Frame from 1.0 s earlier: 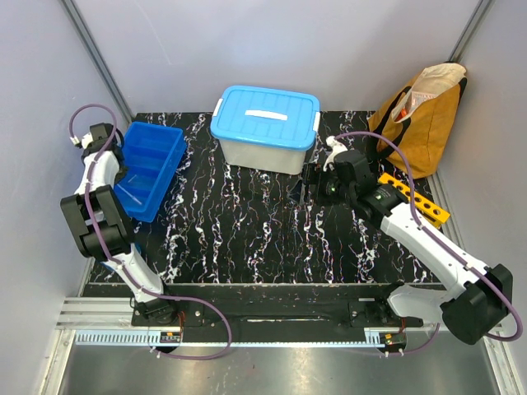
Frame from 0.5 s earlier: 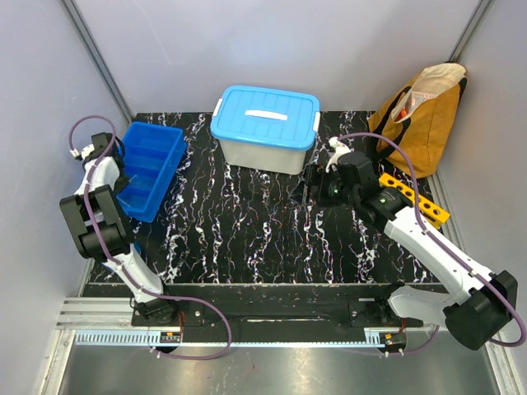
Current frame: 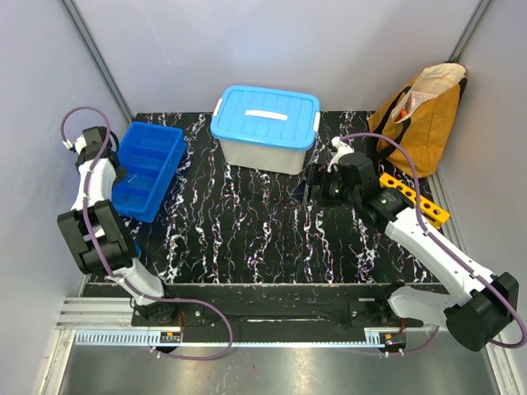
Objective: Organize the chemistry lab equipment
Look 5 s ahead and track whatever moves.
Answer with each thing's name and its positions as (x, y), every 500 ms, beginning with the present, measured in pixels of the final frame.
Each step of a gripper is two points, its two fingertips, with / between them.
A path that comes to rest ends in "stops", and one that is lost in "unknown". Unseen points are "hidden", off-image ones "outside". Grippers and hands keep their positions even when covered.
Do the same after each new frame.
clear plastic pipette: (314, 151) (314, 151) (314, 151) (314, 151) (314, 151) (314, 151) (314, 151) (314, 154) (309, 169) (289, 190) (251, 190)
robot's left gripper: (110, 187)/(118, 180) (151, 152)/(171, 144) (181, 199)/(205, 194) (178, 196)/(204, 192) (177, 196)/(202, 192) (177, 198)/(202, 193) (176, 199)/(201, 194) (173, 200)/(199, 194) (177, 197)/(201, 193) (203, 199)/(219, 196) (232, 198)/(241, 196)
robot's right gripper: (292, 194)/(314, 194) (315, 170)/(334, 173) (321, 164)/(328, 167) (315, 159)/(319, 161) (314, 161)/(318, 164) (311, 161)/(314, 163) (311, 161)/(313, 162) (313, 163)/(313, 163) (322, 180)/(322, 180) (291, 200)/(291, 200) (255, 204)/(255, 204)

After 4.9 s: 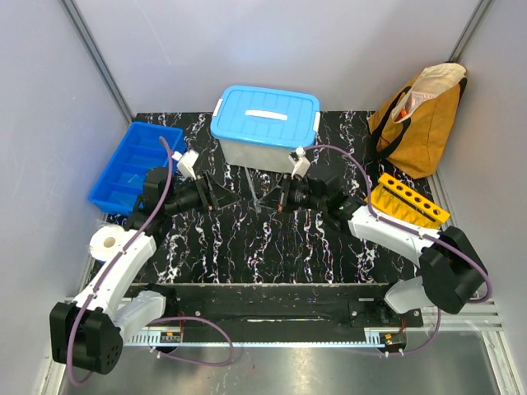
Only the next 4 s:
clear plastic pipette: (253, 190) (241, 193) (229, 194) (173, 171) (139, 185) (128, 196) (128, 200) hidden hidden
robot's left gripper: (230, 199)/(240, 197) (239, 196)/(245, 194) (240, 198)/(240, 198) (157, 167)/(157, 167) (124, 182)/(125, 182) (123, 194)/(125, 191) (117, 192)/(125, 182) (144, 170)/(168, 155) (205, 197)/(226, 201)
robot's right gripper: (258, 203)/(258, 203) (248, 210)/(248, 210) (244, 213)/(247, 213) (252, 213)/(267, 208) (256, 213)/(273, 205) (257, 210)/(275, 201) (260, 211)/(279, 203) (275, 199)/(299, 196) (291, 190)/(318, 192)

